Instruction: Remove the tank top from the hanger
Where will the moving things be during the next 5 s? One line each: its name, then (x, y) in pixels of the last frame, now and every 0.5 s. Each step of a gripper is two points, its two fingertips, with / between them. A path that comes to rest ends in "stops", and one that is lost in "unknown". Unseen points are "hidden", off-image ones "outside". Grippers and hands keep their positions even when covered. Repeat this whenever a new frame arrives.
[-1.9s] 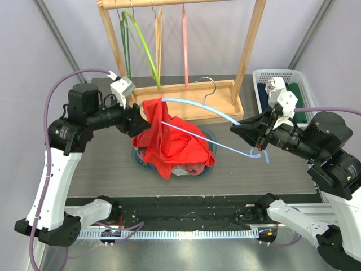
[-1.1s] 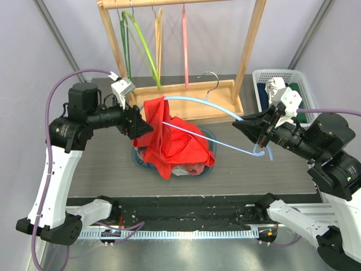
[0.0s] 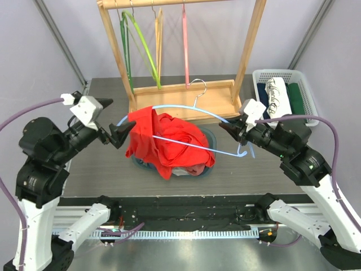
red tank top: (168, 142) (170, 142) (171, 139) stops
light blue hanger: (190, 125) (205, 125) (208, 113) (208, 111) (208, 109) (208, 108) (213, 112) (216, 115) (216, 115) (217, 115) (237, 123)
robot's left gripper: (116, 100)/(137, 120) (128, 106)/(147, 122) (142, 94)/(158, 112) (157, 101)/(171, 118) (159, 99)/(161, 101) (159, 98)/(159, 98) (138, 88)/(146, 93) (154, 121)/(168, 134) (163, 122)/(165, 124) (148, 100)/(148, 100) (145, 94)/(146, 94)
robot's right gripper: (221, 122)/(222, 120) (238, 124)/(240, 123) (241, 114)/(243, 113) (235, 109)/(237, 108) (236, 108)/(238, 106) (239, 110)/(241, 108) (250, 117)/(252, 115) (248, 115)/(249, 113) (246, 114)/(248, 113) (249, 116)/(251, 114) (273, 126)/(275, 125)

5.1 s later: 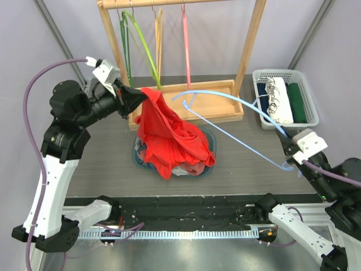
red tank top: (172, 137) (175, 146) (175, 149) (175, 150) (177, 149) (176, 150) (176, 150) stops
light blue hanger: (240, 124) (254, 111) (256, 93) (237, 61) (225, 40) (219, 25) (217, 19) (218, 24) (216, 27) (215, 29) (218, 35)
robot's left gripper: (148, 94)/(148, 94) (165, 131)/(168, 137) (152, 124)/(165, 140) (161, 130)/(170, 148) (155, 147)/(162, 166) (148, 132)/(162, 147) (146, 137)/(159, 152) (149, 134)/(162, 151) (157, 127)/(167, 147) (154, 117)/(165, 137) (145, 106)/(159, 124)
robot's right gripper: (276, 126)/(278, 125) (288, 118)/(291, 116) (294, 102)/(297, 101) (264, 72)/(265, 70) (252, 47)/(254, 45) (243, 35)/(244, 33) (245, 26)/(247, 24) (244, 31)/(246, 29) (240, 36)/(242, 34) (234, 50)/(242, 43) (221, 71)/(247, 57)

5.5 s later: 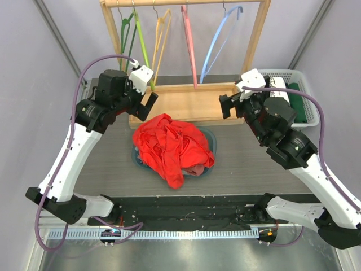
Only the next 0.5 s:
robot's left gripper: (131, 94)/(151, 108) (119, 103)/(141, 112)
robot's right gripper: (222, 96)/(247, 84) (215, 116)/(237, 108)

